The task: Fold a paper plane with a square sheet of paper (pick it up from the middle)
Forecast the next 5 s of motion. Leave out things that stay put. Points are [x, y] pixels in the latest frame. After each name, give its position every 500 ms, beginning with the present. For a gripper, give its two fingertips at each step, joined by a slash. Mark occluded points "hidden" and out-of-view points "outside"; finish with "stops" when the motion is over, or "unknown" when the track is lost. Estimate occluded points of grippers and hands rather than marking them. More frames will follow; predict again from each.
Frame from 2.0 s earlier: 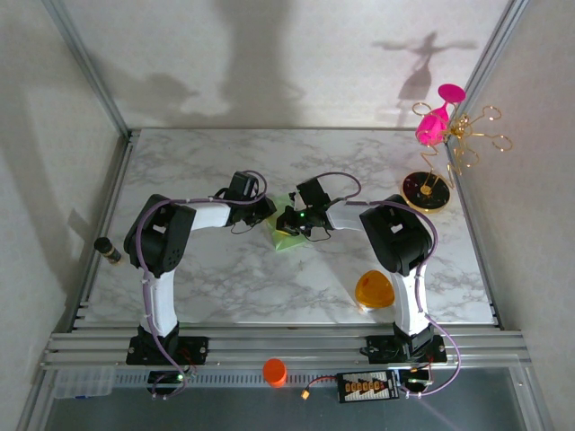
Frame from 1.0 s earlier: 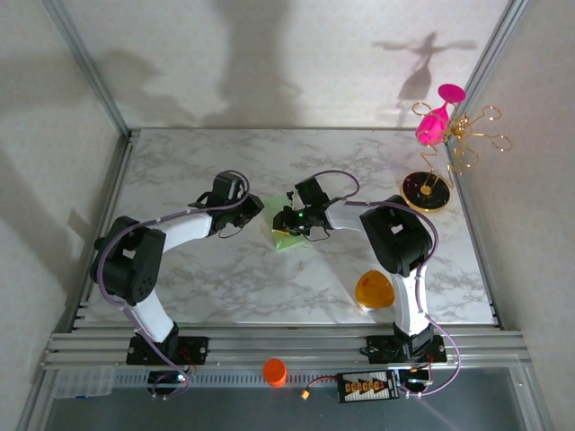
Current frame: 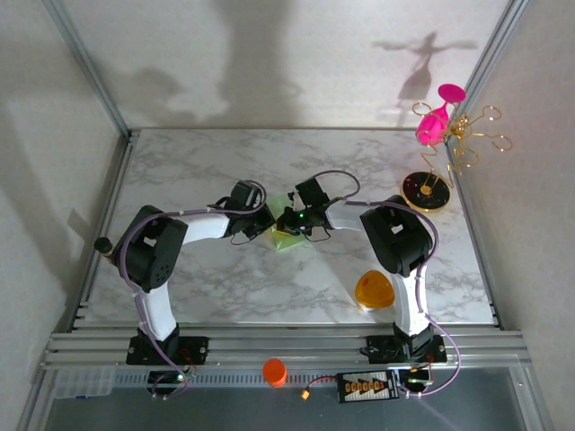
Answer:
robot's left gripper: [273, 223]/[273, 223] [271, 225]/[272, 225] [271, 225]/[271, 225] [270, 225]/[271, 225] [272, 219]/[272, 219] [283, 231]/[283, 231] [282, 241]/[282, 241] [280, 244]/[280, 244] [284, 232]/[284, 232] [281, 243]/[281, 243] [271, 255]/[272, 255]

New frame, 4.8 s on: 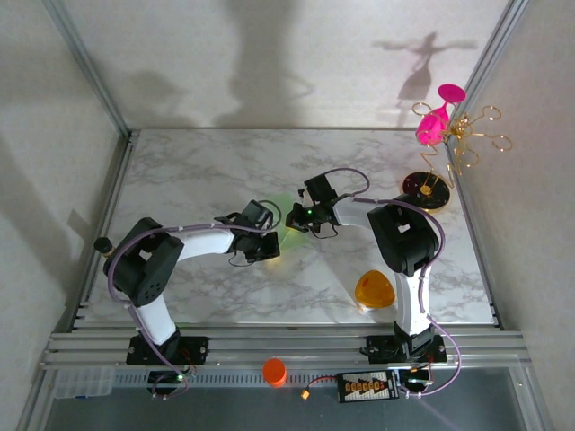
robot's left gripper: [276, 254]/[277, 254] [278, 233]/[278, 233] [278, 242]/[278, 241] [278, 242]/[278, 241] [278, 242]/[278, 242] [276, 242]/[276, 242] [275, 243]/[275, 243] [279, 239]/[279, 239] [286, 235]/[287, 235] [273, 250]/[274, 250] [277, 221]/[279, 219]
robot's right gripper: [288, 227]/[288, 227] [288, 226]/[289, 226] [289, 226]/[289, 226] [286, 225]/[286, 226] [283, 235]/[283, 235] [291, 221]/[292, 221] [301, 207]/[302, 207] [289, 226]/[289, 226] [289, 226]/[290, 226] [289, 227]/[290, 227] [287, 220]/[290, 221]

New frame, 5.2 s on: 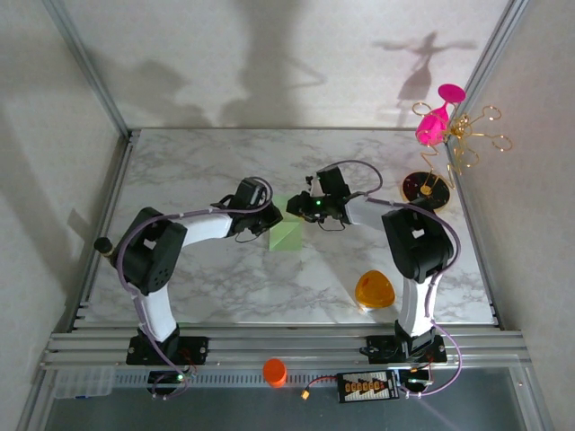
light green paper: [286, 224] [286, 224] [286, 224] [285, 223] [285, 223] [283, 216] [279, 204] [277, 193] [278, 191] [276, 194] [263, 195]
robot's left gripper: [278, 219]/[280, 218] [273, 225]/[273, 225] [273, 225]/[273, 225] [273, 225]/[274, 224] [273, 225]/[274, 224] [266, 220]/[269, 217] [255, 214]/[266, 196] [270, 214]/[277, 196] [274, 204]/[276, 192] [275, 201]/[276, 198] [266, 201]/[267, 200]
robot's right gripper: [287, 210]/[292, 213] [297, 212]/[305, 219] [291, 222]/[299, 229] [290, 225]/[295, 229] [286, 223]/[289, 225] [287, 224]/[288, 225] [287, 195]/[287, 195] [280, 190]/[280, 190] [280, 192]/[280, 192] [281, 193]/[283, 196] [306, 181]/[315, 189]

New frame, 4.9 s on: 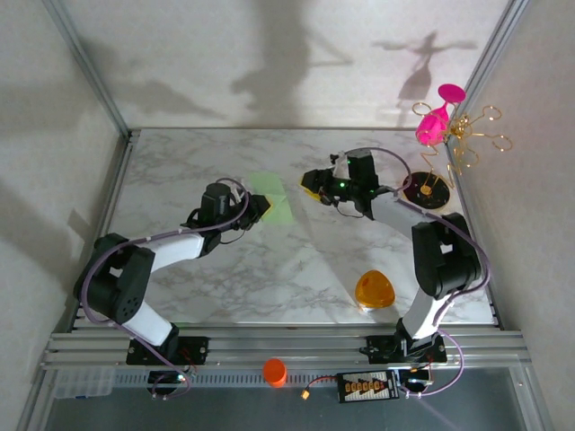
light green paper: [270, 199] [234, 176] [251, 209] [255, 212] [258, 216] [265, 219] [279, 220] stops
robot's left gripper: [270, 204]/[271, 203] [241, 185]/[243, 185] [250, 214]/[254, 215] [256, 214]/[273, 210] [205, 216]/[226, 198] [215, 228]/[234, 208] [248, 242]/[264, 225] [259, 243]/[269, 231] [266, 242]/[271, 236] [271, 231]/[276, 226] [270, 229]/[273, 226]
robot's right gripper: [299, 184]/[306, 191] [326, 172]/[343, 180] [337, 176]/[355, 186] [330, 183]/[343, 190] [266, 220]/[274, 222] [272, 229]/[279, 230] [282, 218]/[289, 220] [286, 220]/[293, 223] stops

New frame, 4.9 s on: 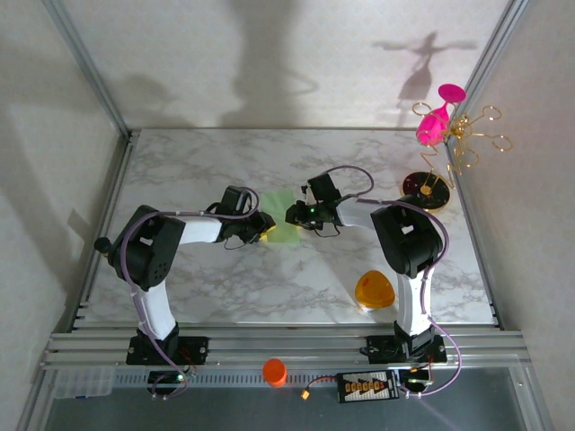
robot's left gripper: [270, 231]/[274, 226] [271, 226]/[272, 226] [271, 226]/[271, 226] [271, 227]/[271, 227] [271, 227]/[271, 227] [271, 227]/[271, 227] [252, 217]/[258, 210] [269, 217]/[272, 214] stops
robot's right gripper: [288, 221]/[293, 223] [287, 216]/[298, 219] [284, 211]/[296, 204] [270, 241]/[282, 224] [275, 240]/[283, 226] [275, 236]/[278, 232] [273, 245]/[273, 245] [273, 243]/[274, 243] [278, 233]/[278, 233] [281, 232]/[281, 232] [283, 230]/[284, 230]

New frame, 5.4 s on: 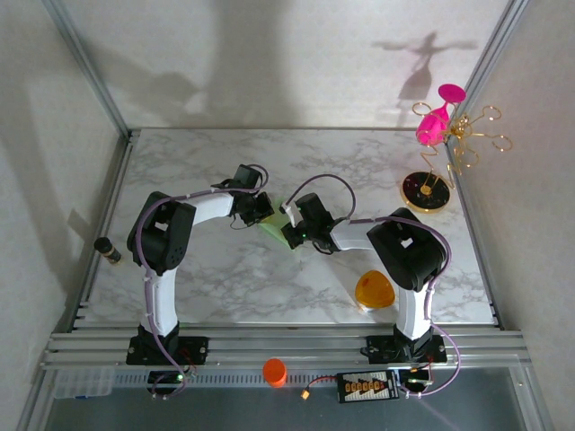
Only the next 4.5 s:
robot's left gripper: [270, 216]/[271, 215] [271, 215]/[272, 214] [267, 206]/[271, 204] [269, 223]/[271, 220] [272, 224]/[274, 222] stops
robot's right gripper: [285, 231]/[285, 231] [285, 230]/[285, 230] [284, 230]/[284, 230] [282, 229]/[284, 227] [282, 228]/[285, 227] [282, 229]/[285, 227] [282, 228]/[284, 227] [282, 228]/[285, 227] [286, 219]/[292, 217] [279, 235]/[280, 235]

